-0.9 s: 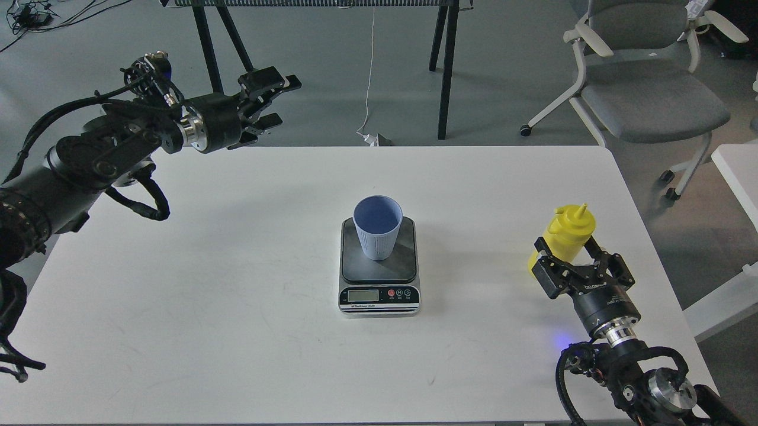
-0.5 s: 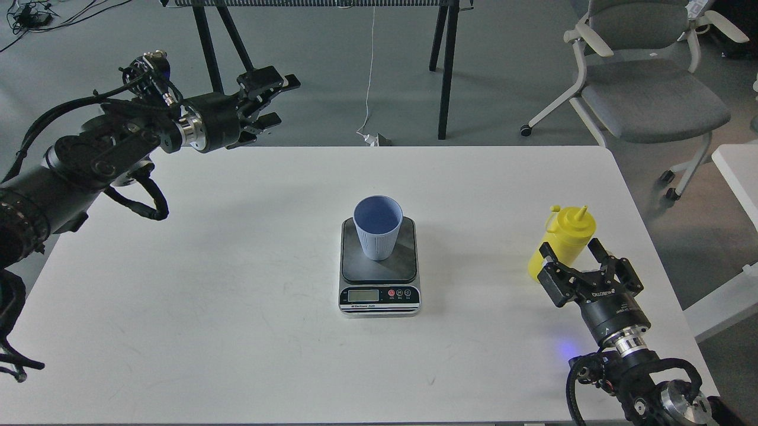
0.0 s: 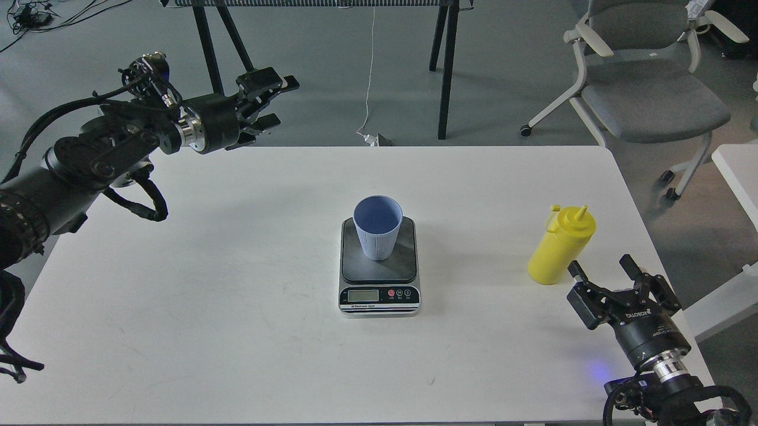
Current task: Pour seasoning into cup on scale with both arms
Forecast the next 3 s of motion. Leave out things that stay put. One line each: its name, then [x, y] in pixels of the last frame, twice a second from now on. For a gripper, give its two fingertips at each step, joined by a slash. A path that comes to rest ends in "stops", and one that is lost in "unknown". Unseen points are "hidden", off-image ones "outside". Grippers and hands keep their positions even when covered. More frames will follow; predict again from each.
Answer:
robot's left gripper: [297, 85]/[279, 119] [294, 85]/[276, 118] [292, 70]/[274, 105] [282, 37]/[266, 74] outside/[247, 19] outside unknown
robot's right gripper: [620, 254]/[573, 258] [710, 278]/[653, 286] outside/[742, 84] outside/[563, 35] [555, 6]/[510, 59] [549, 28]/[505, 76] unknown

